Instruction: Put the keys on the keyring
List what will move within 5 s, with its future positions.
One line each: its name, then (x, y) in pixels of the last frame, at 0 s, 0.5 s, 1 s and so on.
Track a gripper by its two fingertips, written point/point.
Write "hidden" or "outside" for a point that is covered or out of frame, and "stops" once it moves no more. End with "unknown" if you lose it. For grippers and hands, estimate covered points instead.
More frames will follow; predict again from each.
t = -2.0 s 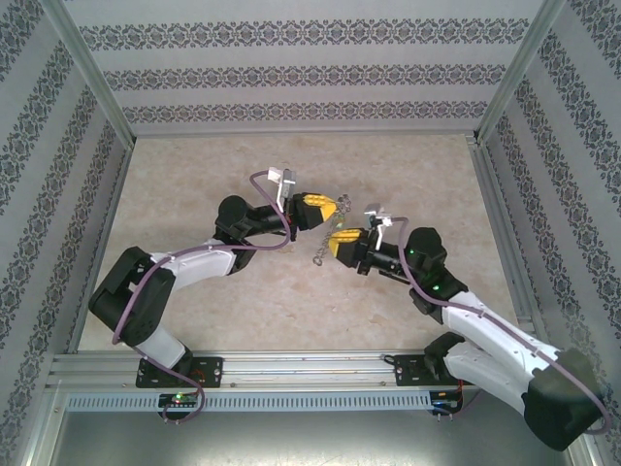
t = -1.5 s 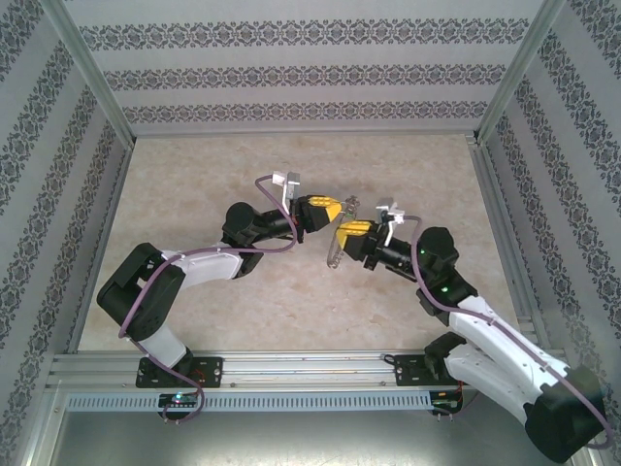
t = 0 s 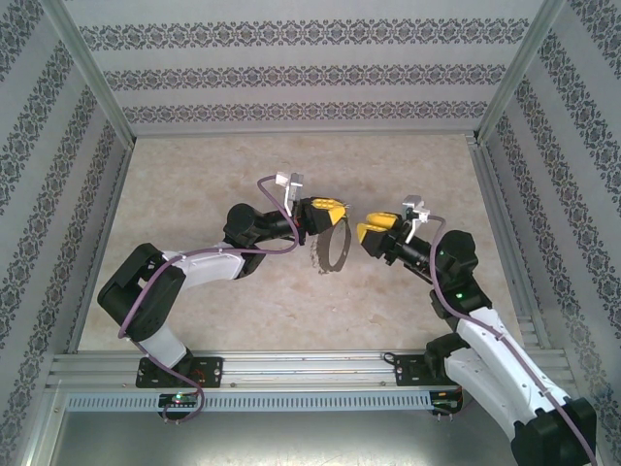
large metal keyring plate with small rings: (332, 240) (341, 236) (337, 240) (344, 239) (348, 238) (347, 239) (346, 240) (345, 242) (343, 245) (341, 245) (337, 242)
key with green tag: (345, 219) (351, 225) (352, 223) (352, 223) (353, 223) (356, 223) (359, 224) (359, 223) (356, 220) (353, 218) (351, 217)
robot's right gripper: (358, 226)/(367, 218) (353, 230)/(362, 222) (349, 232)/(357, 223) (346, 233)/(353, 224) (345, 232)/(352, 224) (348, 228)/(349, 227) (354, 231)/(354, 230) (351, 229)/(352, 228) (347, 227)/(348, 226) (350, 227)/(351, 226) (343, 226)/(344, 225)

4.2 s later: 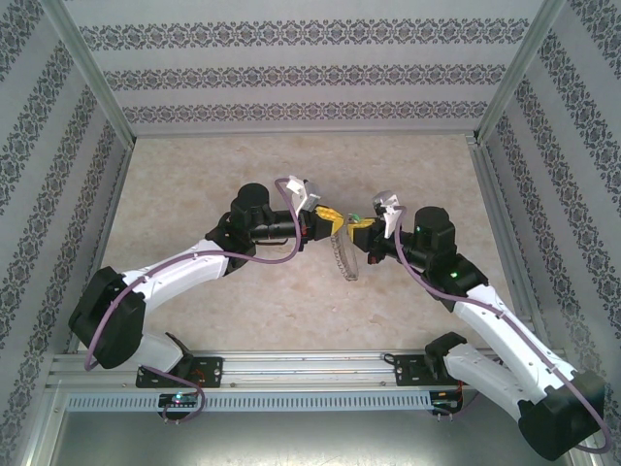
large metal keyring plate with small rings: (343, 246) (340, 245) (336, 241) (342, 246) (342, 243) (343, 241) (340, 241) (340, 225) (335, 214) (319, 202) (310, 201)
key with green tag: (354, 218) (352, 217) (350, 217) (356, 216) (355, 214) (353, 213) (355, 212) (353, 196) (343, 183) (326, 174) hidden
robot's left gripper: (342, 221)/(342, 221) (342, 220)/(342, 221) (342, 220)/(342, 220) (343, 221)/(343, 221) (343, 220)/(343, 220) (343, 219)/(343, 219) (343, 217)/(343, 217) (340, 210)/(342, 215) (311, 197)/(322, 208) (289, 189)/(303, 198) (285, 190)/(298, 198)
robot's right gripper: (349, 227)/(350, 226) (347, 226)/(348, 225) (346, 226)/(347, 225) (351, 224)/(352, 224) (347, 223)/(348, 223) (348, 222)/(349, 221) (352, 219)/(352, 218) (351, 209)/(352, 208) (343, 196)/(344, 196) (315, 171)/(316, 171) (325, 204)/(326, 204)

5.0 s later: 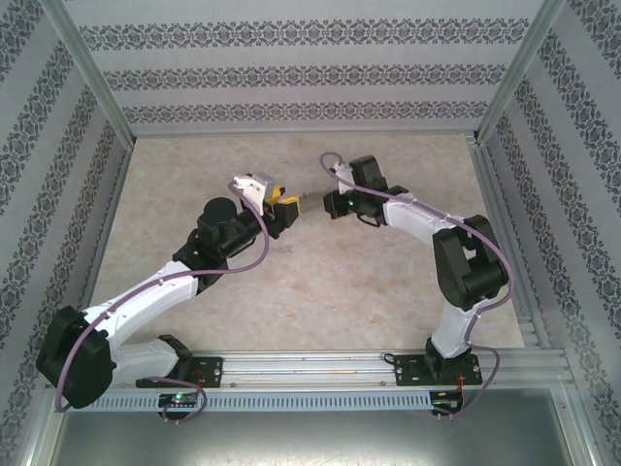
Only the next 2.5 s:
large metal keyring plate with small rings: (310, 201) (309, 224) stops
robot's left gripper: (285, 190)/(298, 198) (285, 192)/(299, 200) (285, 194)/(301, 203) (261, 190)/(293, 205) (191, 197)/(231, 203) (187, 231)/(222, 235)
robot's right gripper: (325, 203)/(326, 203) (328, 243)/(329, 242) (318, 266)/(341, 262) (356, 220)/(386, 219) (415, 199)/(452, 208) (413, 215)/(448, 221)

